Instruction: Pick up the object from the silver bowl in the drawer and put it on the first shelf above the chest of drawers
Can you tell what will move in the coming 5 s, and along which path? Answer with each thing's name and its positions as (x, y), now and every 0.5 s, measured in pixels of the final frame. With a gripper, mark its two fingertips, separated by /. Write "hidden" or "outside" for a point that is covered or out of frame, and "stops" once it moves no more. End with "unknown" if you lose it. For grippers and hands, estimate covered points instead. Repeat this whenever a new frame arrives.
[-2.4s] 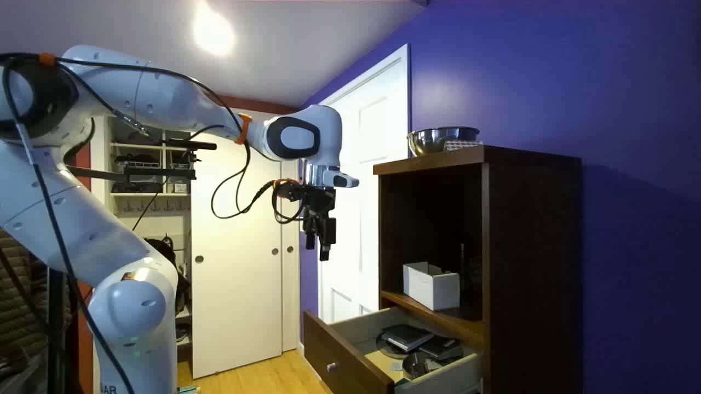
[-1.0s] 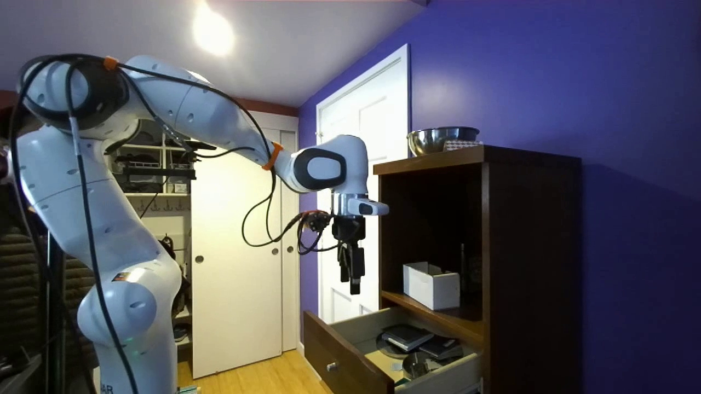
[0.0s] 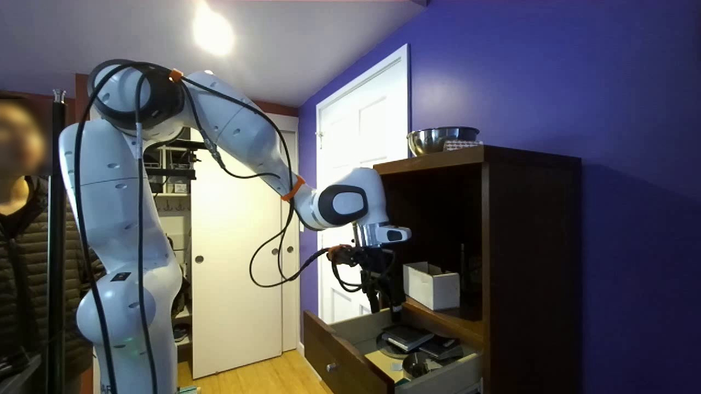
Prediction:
gripper: (396, 321)/(377, 313) (419, 350)/(394, 339) (426, 361)/(399, 350) (443, 365)/(417, 353) (443, 372)/(417, 360) (440, 381)/(414, 367) (434, 381)/(421, 373) (431, 372)/(431, 372) (433, 364)/(425, 358) (430, 363)/(414, 347) (430, 370)/(418, 356)

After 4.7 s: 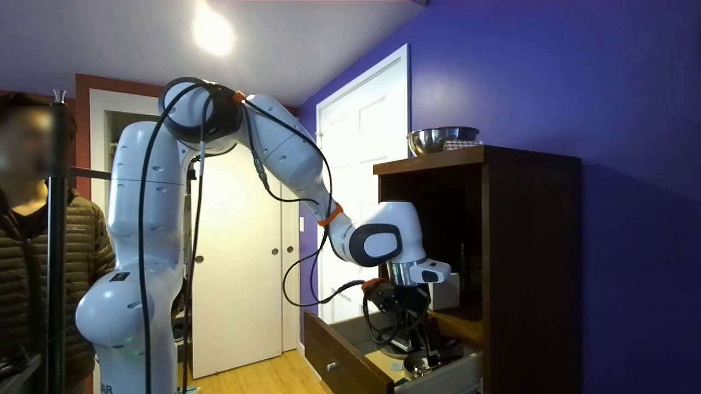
small black object: (416, 363) (416, 363) (416, 363) (417, 364) (417, 364) (418, 363) (419, 357) (413, 313) (402, 299) (438, 288) (451, 297)
gripper: (432, 363)/(415, 346) (433, 373)/(423, 361) (439, 375)/(426, 360) (443, 376)/(432, 362) (443, 378)/(433, 367) (435, 374)/(432, 370) (434, 368)/(431, 364) (409, 333)/(406, 329) (394, 303)/(391, 299) (432, 295)/(429, 292) (454, 314)/(450, 311)

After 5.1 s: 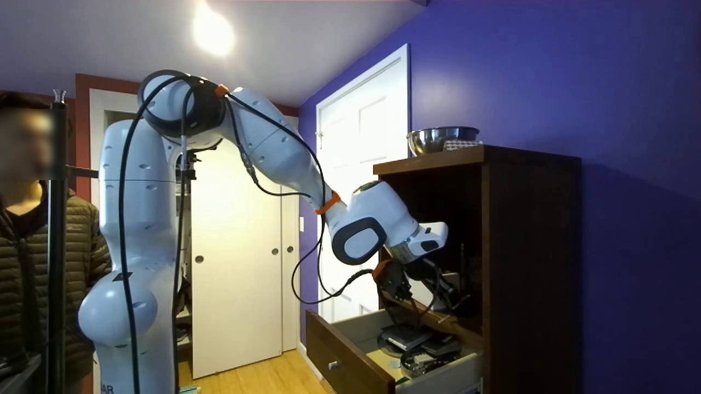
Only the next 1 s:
gripper: (458, 313)/(453, 310) (466, 304)/(460, 301) (473, 302)/(455, 294)

